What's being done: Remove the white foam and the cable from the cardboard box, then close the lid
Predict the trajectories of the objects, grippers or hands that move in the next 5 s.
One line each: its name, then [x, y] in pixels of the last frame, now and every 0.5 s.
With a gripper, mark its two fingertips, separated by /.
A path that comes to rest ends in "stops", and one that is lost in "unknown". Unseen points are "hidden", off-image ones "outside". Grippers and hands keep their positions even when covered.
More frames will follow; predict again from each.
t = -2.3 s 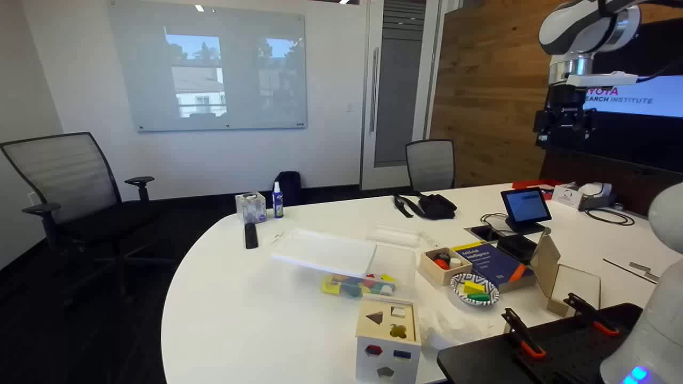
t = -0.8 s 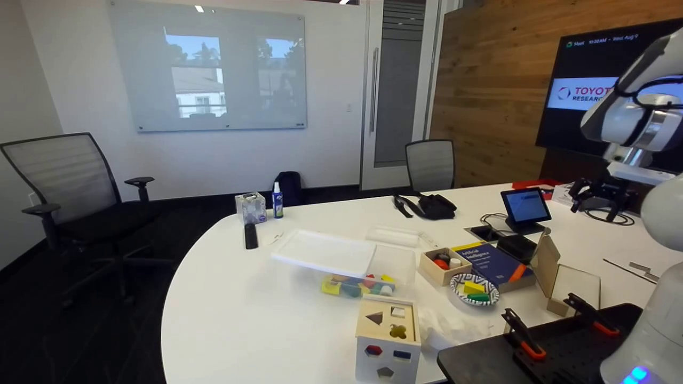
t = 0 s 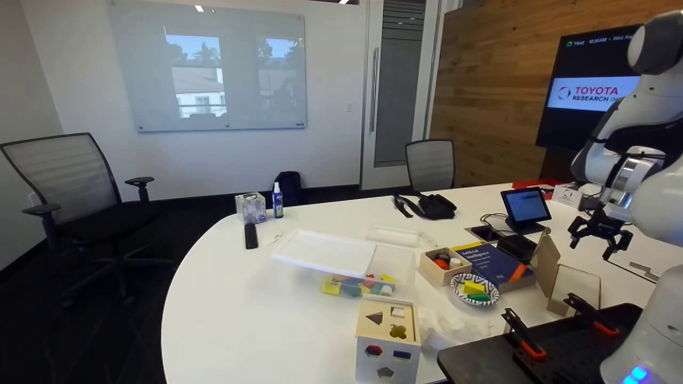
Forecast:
gripper: [604, 257]/[574, 248] [597, 269]/[569, 259] [597, 281]/[569, 271] [598, 284]/[571, 273] [601, 286]/[573, 275] [604, 287]/[575, 275] [601, 287]/[573, 275] [601, 288]/[573, 276] [595, 287]/[577, 279] [587, 284]/[585, 284] [586, 285]/[585, 285]

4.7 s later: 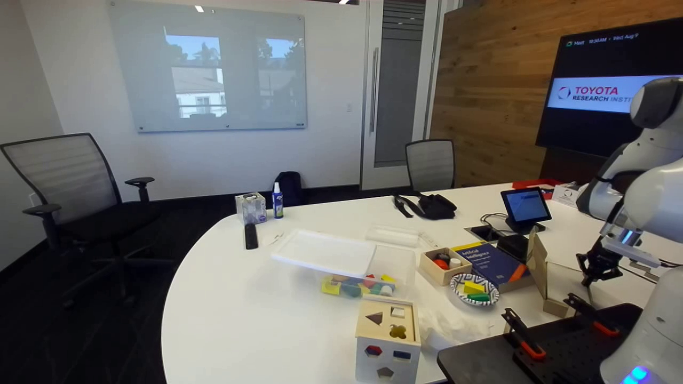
white foam sheet: [569, 285] [567, 282] [569, 279] [605, 279] [637, 279] [638, 284] [631, 295] stops
gripper: [586, 285]/[585, 285] [584, 282]/[584, 282] [585, 269]/[584, 268] [624, 266]/[624, 266] [682, 271]/[682, 270] [682, 267]/[681, 267] [662, 262]/[645, 255] [616, 258]/[586, 245] [590, 272]/[561, 258] [594, 282]/[564, 268] [585, 288]/[555, 275]

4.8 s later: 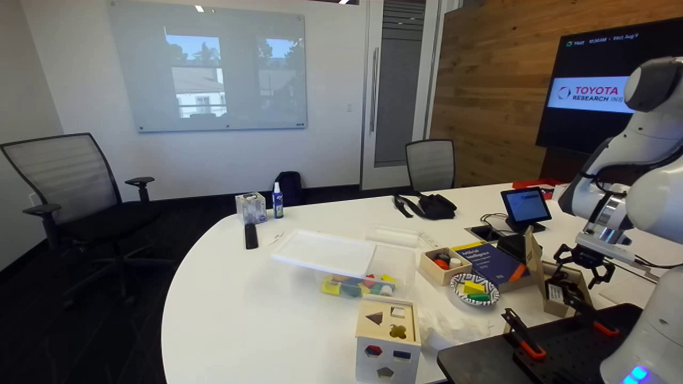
black cable with power adapter: [565, 289] [565, 289] [565, 290] [566, 291] [567, 289] [570, 283] [599, 272] [649, 260] [649, 241] [634, 240] [619, 245]
cardboard box with hinged lid: [557, 277] [557, 277] [557, 277] [558, 278] [559, 278] [559, 278] [565, 278] [577, 278] stops
gripper: [589, 287]/[559, 273] [581, 290]/[555, 279] [576, 293]/[557, 286] [567, 291]/[564, 290] [568, 288]/[565, 287] [573, 272]/[570, 271] [595, 253]/[592, 252] [653, 228]/[649, 226] [668, 206]/[665, 204] [648, 211]/[644, 209] [629, 212]/[626, 211]

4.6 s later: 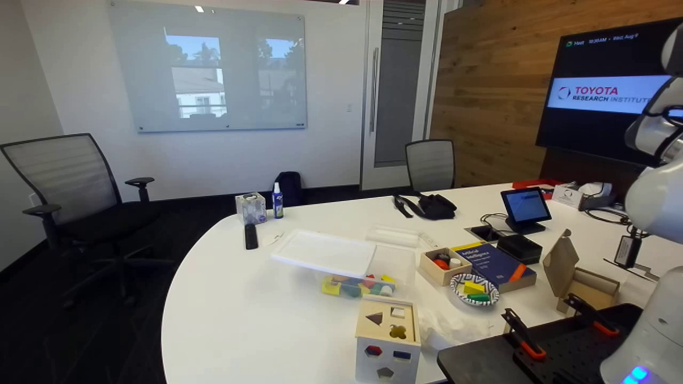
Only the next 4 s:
black cable with power adapter: [632, 241] [616, 246] [600, 250] [594, 252] stops
cardboard box with hinged lid: [579, 278] [579, 278] [579, 278] [579, 278] [579, 278] [579, 278] [583, 281] [587, 285] [592, 289]
gripper: [643, 212]/[639, 211] [626, 213]/[623, 212] [615, 226]/[599, 219] [589, 223]/[564, 212] [539, 227]/[517, 217] [536, 242]/[513, 232] [556, 251]/[530, 242] [579, 254]/[549, 247] [604, 267]/[570, 261]

